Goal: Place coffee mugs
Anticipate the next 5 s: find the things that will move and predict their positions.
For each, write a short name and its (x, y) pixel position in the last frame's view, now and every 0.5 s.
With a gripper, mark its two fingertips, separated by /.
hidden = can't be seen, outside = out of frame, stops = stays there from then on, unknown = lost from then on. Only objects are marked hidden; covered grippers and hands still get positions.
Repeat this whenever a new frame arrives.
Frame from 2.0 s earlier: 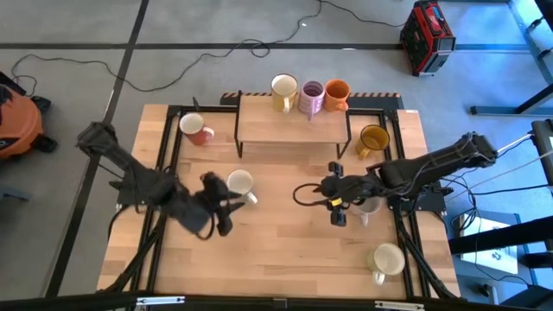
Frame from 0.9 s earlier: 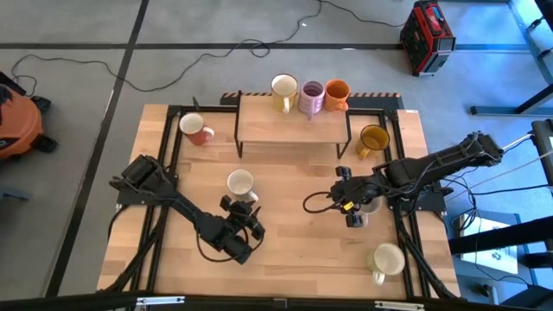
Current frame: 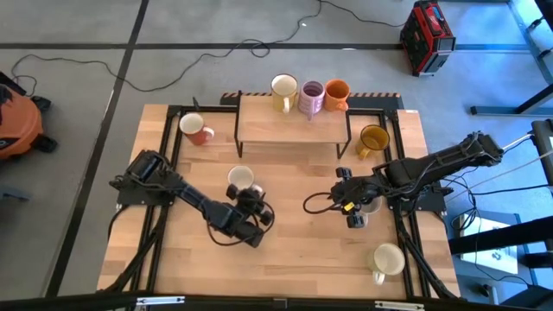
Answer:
teal mug with white interior: (243, 181) (251, 187) (248, 210) (245, 213) (245, 214) (244, 214) (245, 211) (249, 202) (252, 194) (254, 178) (254, 161)
robot's left gripper: (261, 190)/(265, 193) (265, 204)/(266, 205) (257, 229)/(258, 231) (255, 236)/(255, 237) (249, 234)/(251, 240) (248, 228)/(252, 235) (256, 228)/(261, 234) (264, 219)/(268, 225) (270, 210)/(272, 212) (277, 220)/(278, 221) (267, 186)/(268, 187)
robot's right gripper: (330, 210)/(328, 201) (330, 210)/(328, 201) (329, 210)/(327, 201) (327, 210)/(325, 201) (327, 211)/(325, 202) (327, 211)/(325, 202) (327, 210)/(325, 201) (327, 210)/(325, 201) (326, 209)/(325, 200) (326, 209)/(325, 200) (319, 194)/(319, 185)

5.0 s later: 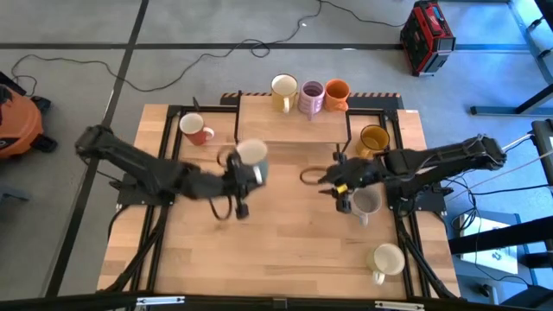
teal mug with white interior: (254, 160) (251, 111) (250, 93) (251, 91) (252, 89) (253, 91) stops
robot's left gripper: (266, 181)/(266, 182) (258, 129)/(258, 130) (262, 106)/(262, 107) (262, 101)/(263, 102) (263, 107)/(263, 108) (264, 114)/(264, 115) (261, 113)/(261, 115) stops
robot's right gripper: (319, 192)/(318, 183) (313, 162)/(316, 154) stops

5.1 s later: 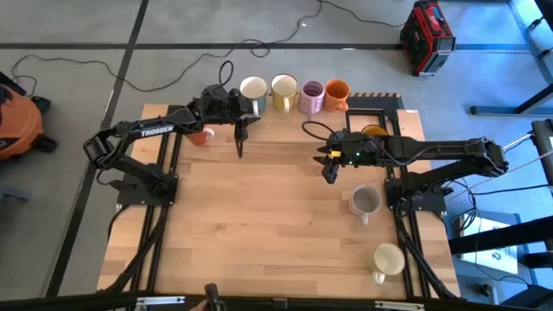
pale green mug: (386, 261) (386, 261) (386, 261) (386, 261) (386, 261) (386, 261) (386, 261) (385, 261) (382, 259) (377, 259) (358, 245)
robot's left gripper: (258, 112)/(260, 118) (254, 109)/(256, 115) (243, 108)/(246, 114) (246, 123)/(247, 130) (254, 149)/(254, 155) (264, 176)/(265, 182) (272, 202)/(274, 208) (272, 202)/(274, 208) (272, 200)/(274, 206) (272, 200)/(274, 206) (267, 198)/(267, 204)
robot's right gripper: (313, 158)/(317, 151) (313, 159)/(317, 152) (313, 160)/(316, 153) (313, 162)/(316, 155) (324, 192)/(325, 185) (351, 235)/(349, 226) (384, 252)/(382, 243) (393, 250)/(392, 241) (389, 248)/(390, 239) (389, 249)/(389, 248) (348, 227)/(348, 227)

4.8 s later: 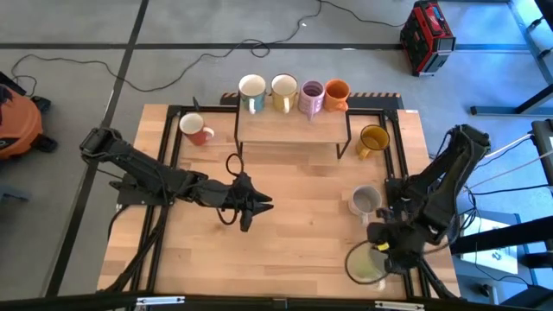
pale green mug: (371, 263) (339, 218) (322, 194) (320, 194) stops
robot's left gripper: (272, 200)/(273, 206) (251, 186)/(251, 193) (244, 176)/(245, 182) stops
robot's right gripper: (370, 248)/(370, 248) (332, 200)/(332, 199) (320, 183)/(320, 183) (317, 184)/(317, 183) (316, 185)/(316, 182) (319, 185)/(319, 176) (335, 218)/(335, 208) (326, 226)/(328, 218) (316, 219)/(318, 211) (304, 217)/(306, 211) (304, 215)/(304, 214)

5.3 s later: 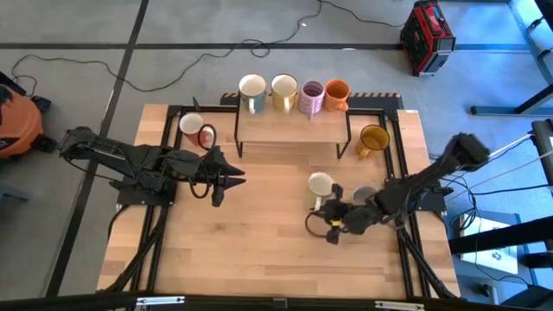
pale green mug: (319, 190) (326, 161) (330, 138) (332, 125) (332, 122) stops
robot's left gripper: (245, 174)/(246, 181) (245, 174)/(246, 180) (245, 172)/(246, 178) (244, 169)/(246, 176) (244, 169)/(246, 176) (244, 169)/(246, 176) (244, 169)/(246, 176) (244, 169)/(246, 175) (235, 148)/(239, 156) (196, 128)/(205, 131) (194, 127)/(203, 129)
robot's right gripper: (310, 212)/(310, 212) (321, 181)/(321, 181) (324, 158)/(324, 158) (329, 147)/(328, 147) (327, 145)/(327, 144) (328, 142)/(329, 140) (331, 143)/(332, 137) (347, 141)/(350, 133) (355, 141)/(358, 134) (358, 154)/(359, 147) (359, 154)/(360, 146)

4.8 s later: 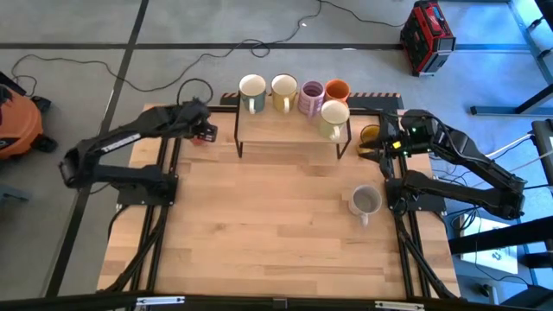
red mug with white interior: (195, 129) (195, 129) (195, 131) (202, 144) (208, 156) (225, 182) (243, 200) (249, 197) (255, 194) stops
robot's left gripper: (194, 128)/(204, 130) (195, 130)/(204, 133) (197, 136)/(202, 138) (200, 139)/(200, 139) (212, 160)/(213, 160) (228, 187)/(228, 188) (245, 204)/(245, 205) (256, 204)/(255, 207) (256, 197)/(255, 206) (240, 177)/(241, 187) (223, 188)/(224, 197)
robot's right gripper: (359, 155)/(360, 148) (360, 155)/(361, 147) (360, 154)/(362, 146) (361, 153)/(363, 145) (360, 153)/(362, 145) (360, 154)/(362, 147) (360, 157)/(361, 149) (360, 156)/(361, 149) (359, 156)/(361, 149) (348, 166)/(348, 159) (313, 198)/(314, 189)

